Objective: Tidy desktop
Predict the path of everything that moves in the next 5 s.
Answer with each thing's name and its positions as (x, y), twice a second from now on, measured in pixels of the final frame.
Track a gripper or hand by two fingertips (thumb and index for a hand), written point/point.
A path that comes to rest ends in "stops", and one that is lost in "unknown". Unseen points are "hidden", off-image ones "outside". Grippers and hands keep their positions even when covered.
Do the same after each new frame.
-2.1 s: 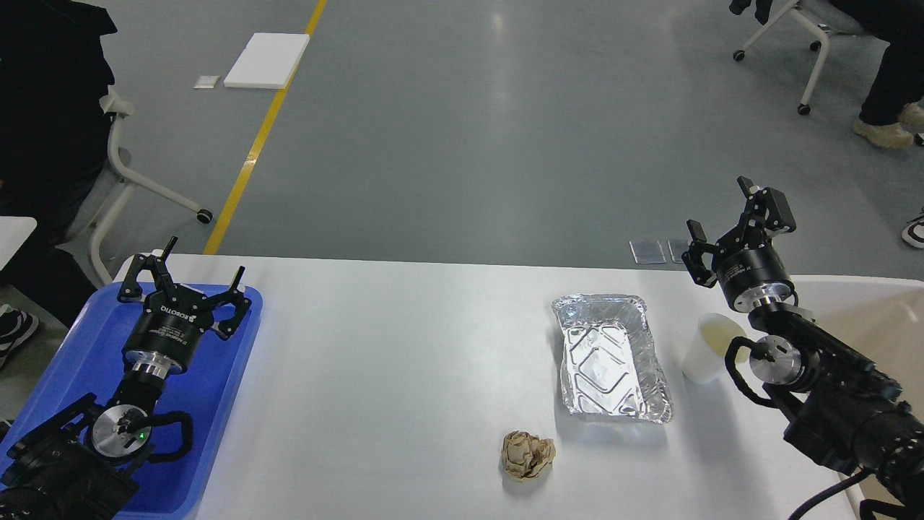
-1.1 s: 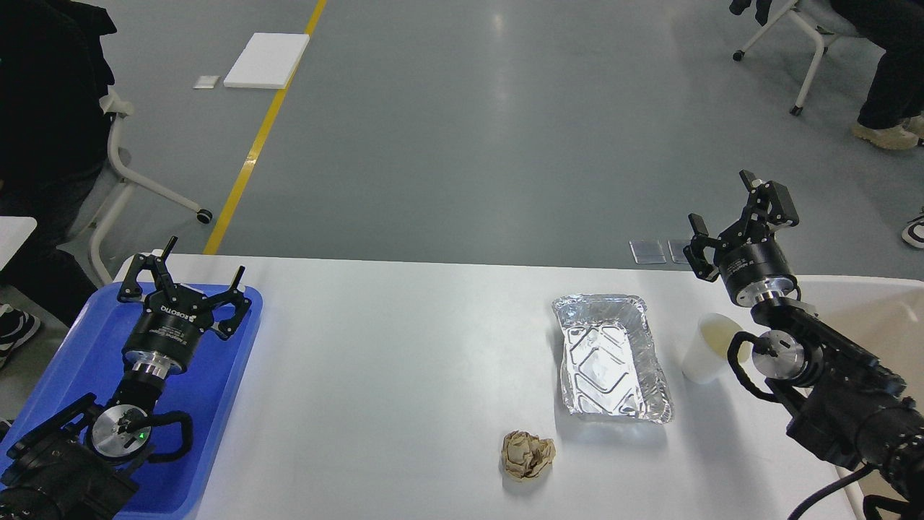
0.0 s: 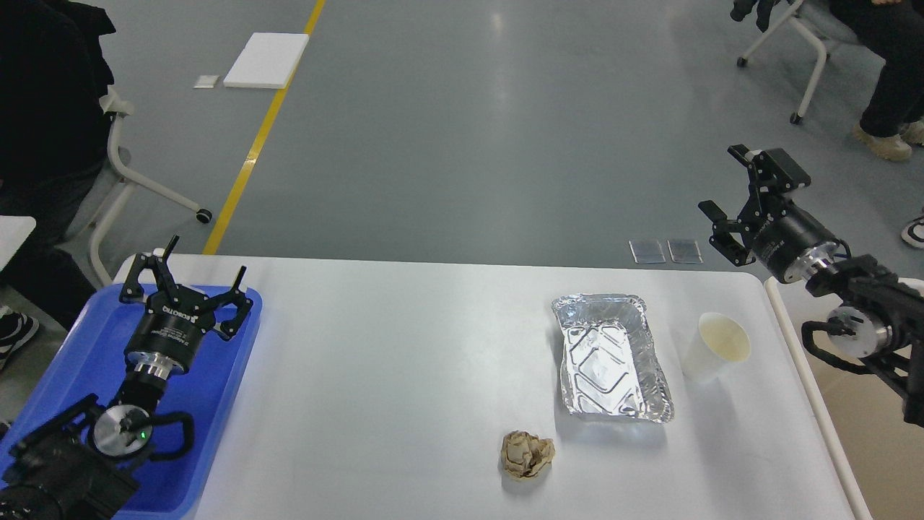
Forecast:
robot's right gripper: (753, 140)/(721, 189) (725, 162)/(729, 212) (691, 197)/(731, 221) (688, 198)/(745, 202) (688, 210)/(747, 207) (707, 256)/(768, 245) (697, 263)/(758, 270) (695, 263)/(753, 269) (682, 284)/(736, 281) (705, 303)/(760, 298) (709, 316)/(763, 322)

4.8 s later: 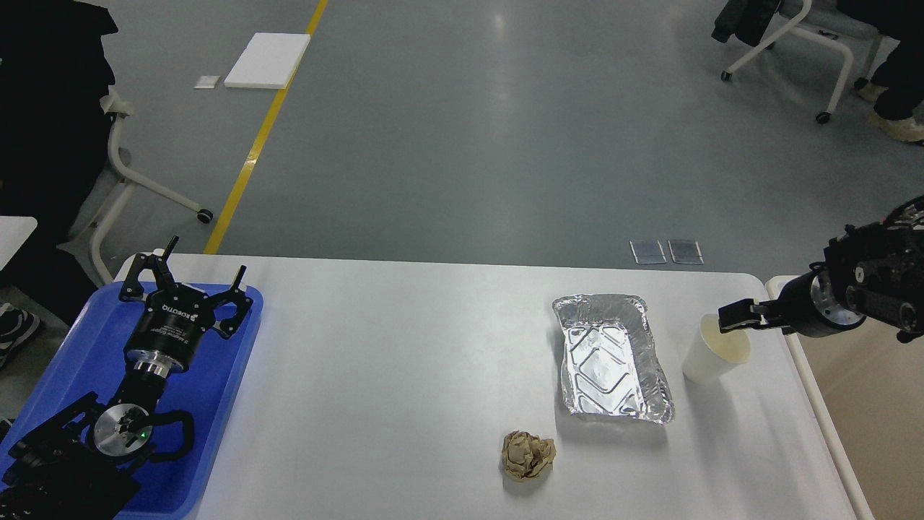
white paper cup: (715, 348) (715, 348) (715, 348) (713, 346) (719, 337) (747, 303) (776, 268) (810, 205) (832, 198) (895, 223) (920, 280)
human hand: outside outside outside outside outside outside (1, 168)/(1, 185) outside outside (108, 157)/(117, 173) (118, 167)/(131, 177)
robot's right gripper: (718, 313)/(774, 313) (706, 315)/(759, 323) (711, 322)/(756, 329) (728, 337)/(728, 337) (727, 336)/(727, 336) (740, 314)/(740, 314) (789, 265)/(789, 265) (828, 193)/(828, 193) (846, 173)/(846, 173) (912, 199)/(912, 199) outside

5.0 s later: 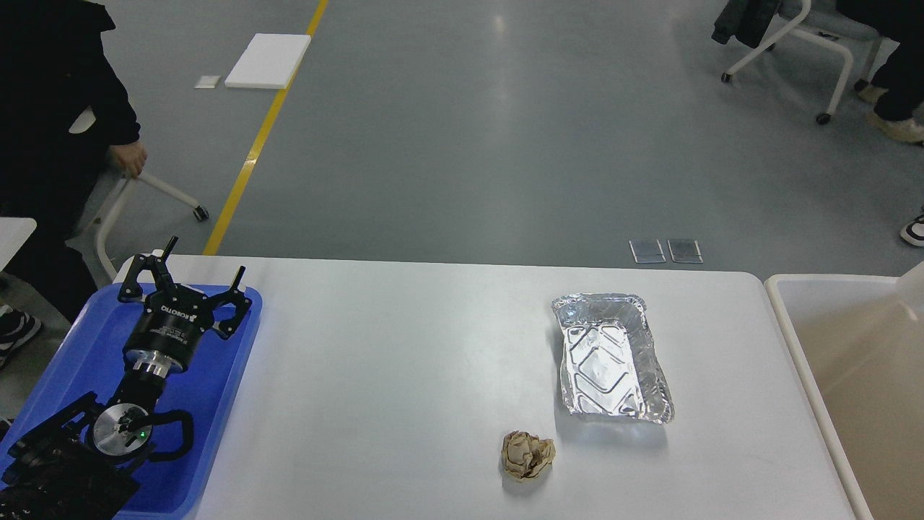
white paper cup: (921, 283) hidden (920, 380) (899, 398) hidden hidden hidden hidden hidden hidden hidden
human hand: (118, 168)/(131, 178) (121, 168)/(136, 178) (116, 168)/(130, 180) (110, 168)/(120, 179) (114, 169)/(128, 180) (115, 168)/(129, 182) (111, 170)/(126, 183) (107, 182)/(120, 195) (107, 182)/(120, 195) (86, 149)/(98, 162) (68, 121)/(85, 140)
robot's right gripper: outside outside outside outside outside outside (882, 226)/outside (791, 233)/(854, 251) (718, 161)/(778, 181) (706, 146)/(768, 165) unknown

